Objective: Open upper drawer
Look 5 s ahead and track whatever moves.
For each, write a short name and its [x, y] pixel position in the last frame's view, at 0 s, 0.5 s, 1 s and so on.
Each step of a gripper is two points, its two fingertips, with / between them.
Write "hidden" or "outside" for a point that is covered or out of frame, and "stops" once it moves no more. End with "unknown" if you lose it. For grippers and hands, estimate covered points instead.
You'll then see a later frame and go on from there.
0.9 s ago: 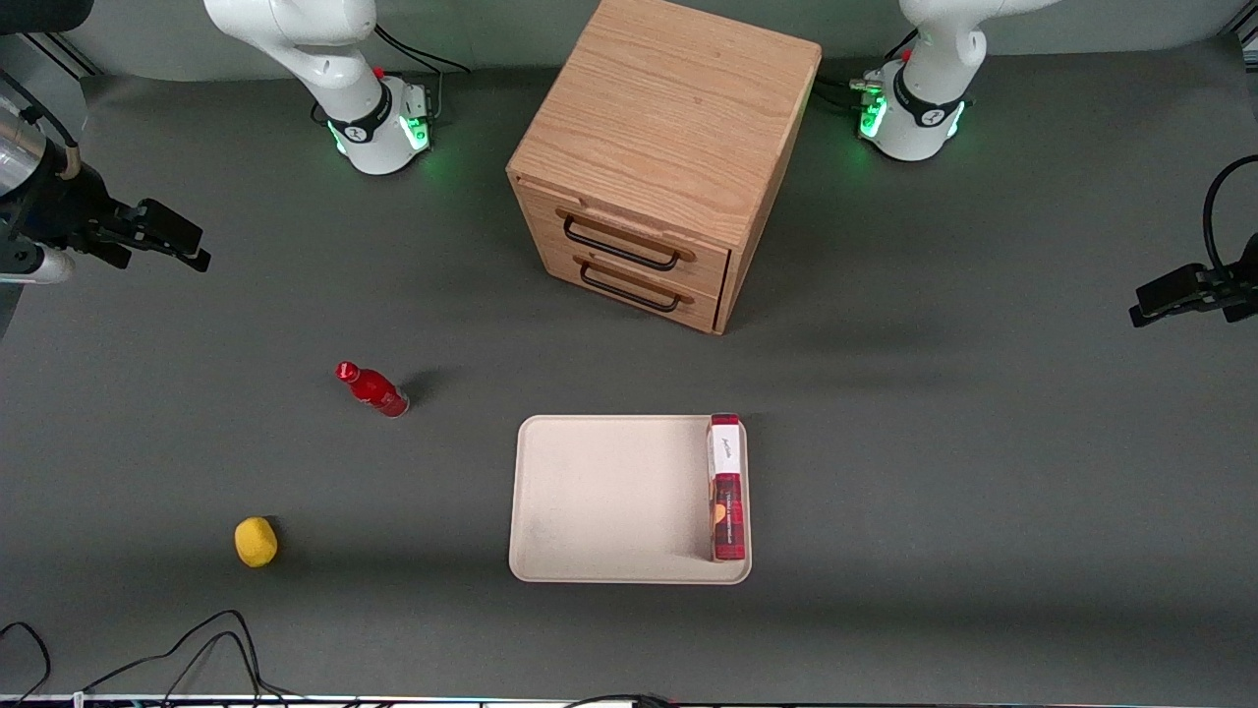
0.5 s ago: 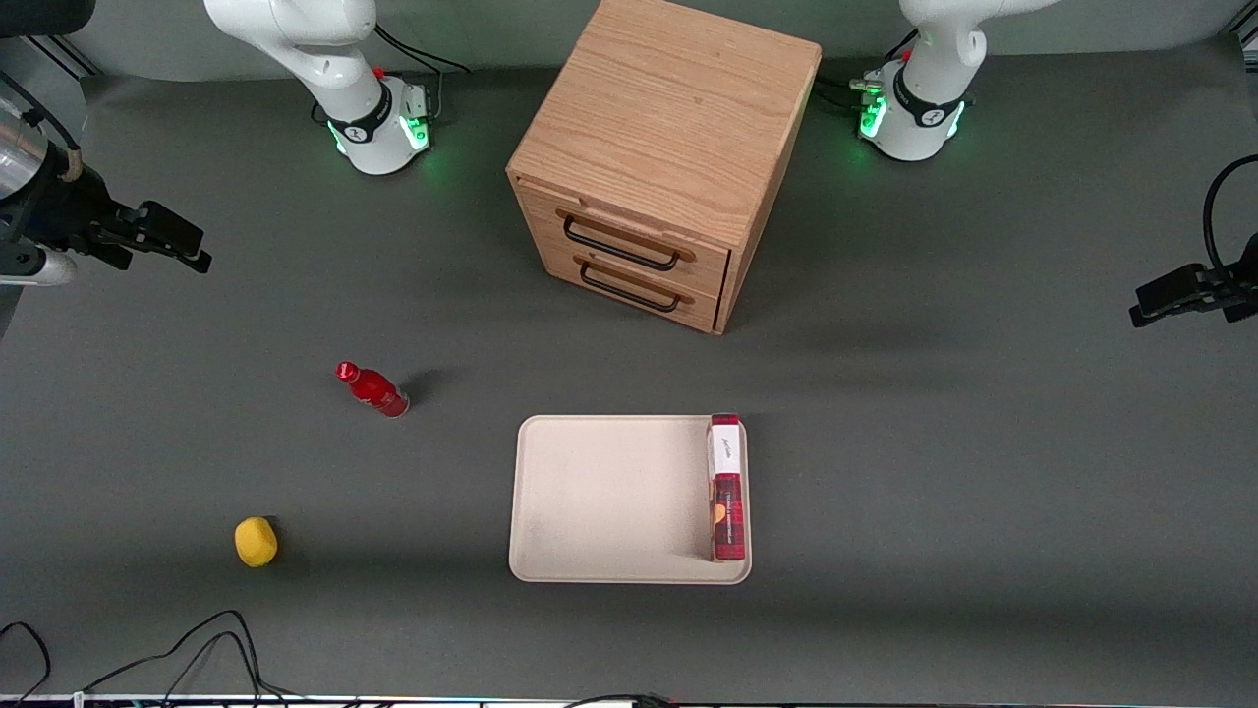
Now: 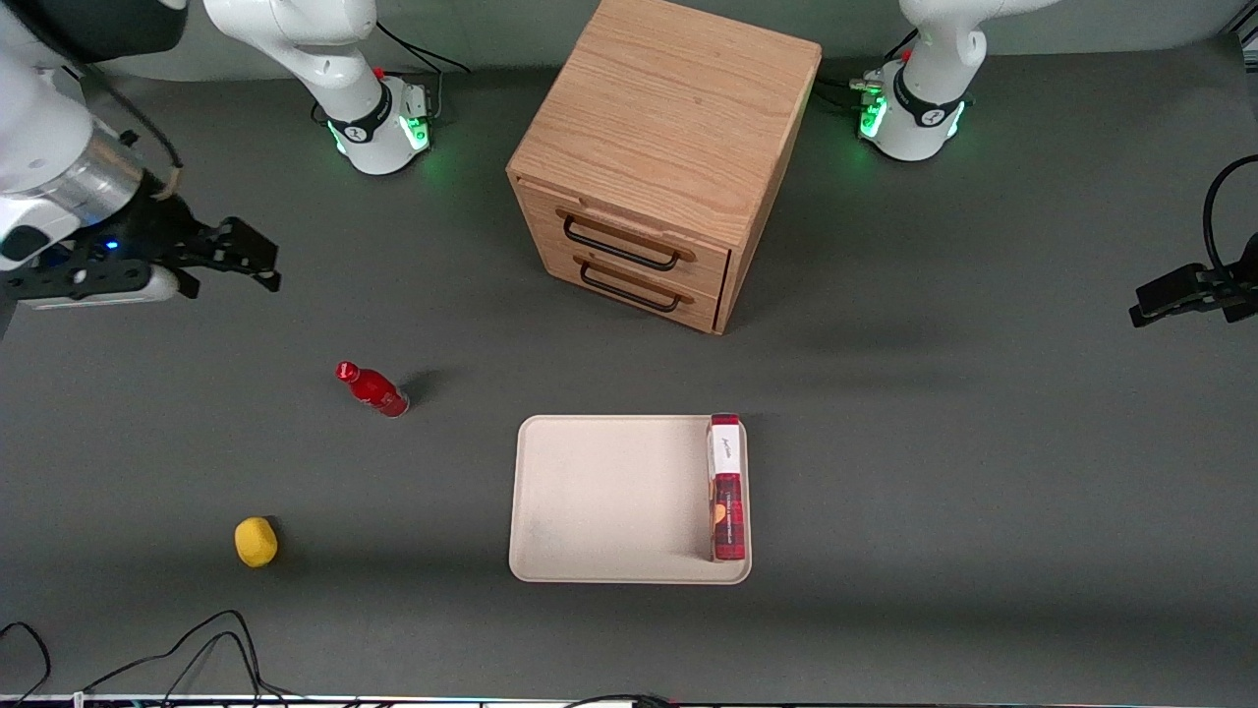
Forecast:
wooden upper drawer with black handle: [655, 163] [655, 163] [655, 163] [655, 163] [655, 163] [655, 163] [655, 163] [655, 163] [653, 167] [646, 183] [634, 207]
gripper: [198, 292]/[273, 286] [348, 268]/[421, 242] [478, 229]/[541, 186] [556, 245]/[605, 192] [570, 265]/[604, 205] [574, 282]/[602, 224] [585, 290]/[611, 233] [592, 295]/[617, 239] [589, 311]/[614, 256] [578, 332]/[603, 277] [563, 358]/[589, 302]

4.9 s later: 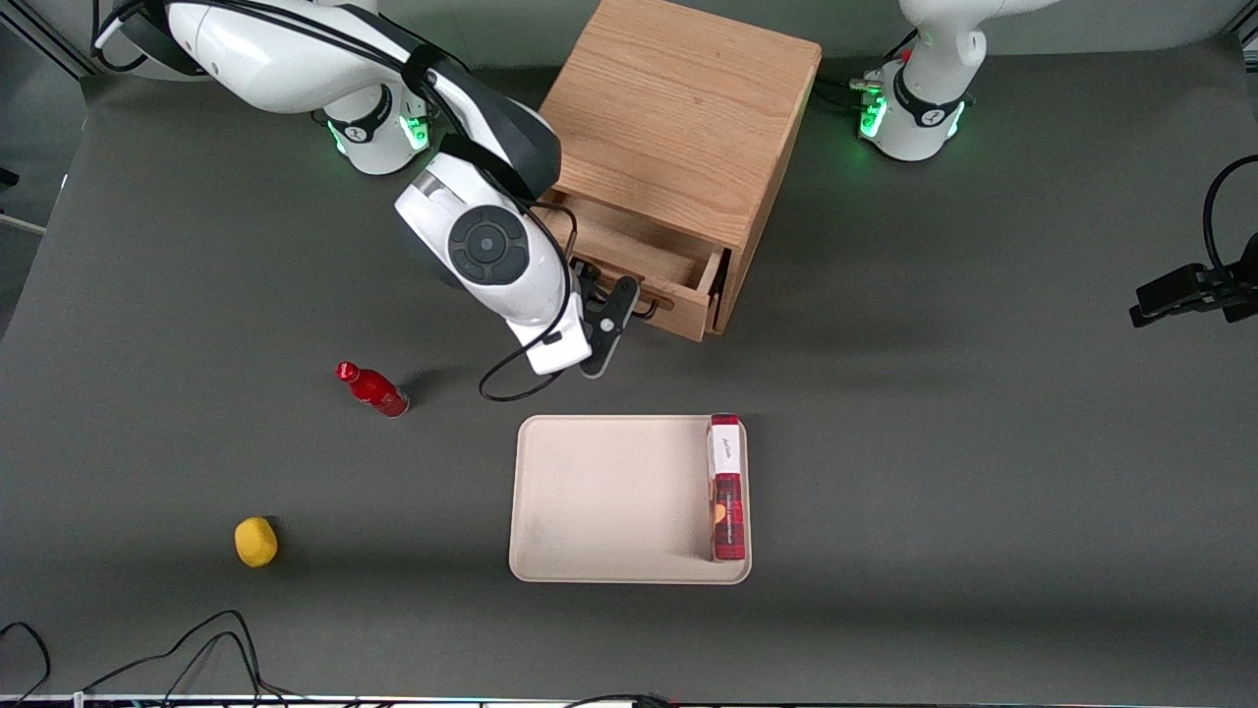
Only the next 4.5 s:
wooden upper drawer with black handle: [635, 205] [628, 221] [620, 238] [611, 259] [604, 277] [595, 297] stops
gripper: [564, 355]/[590, 299] [560, 376]/[588, 321] [546, 397]/[575, 341] [537, 410]/[565, 353] [515, 432]/[545, 373] [500, 450]/[531, 391] [492, 460]/[524, 400] [425, 470]/[473, 405] [213, 385]/[289, 335] [168, 305]/[243, 286]

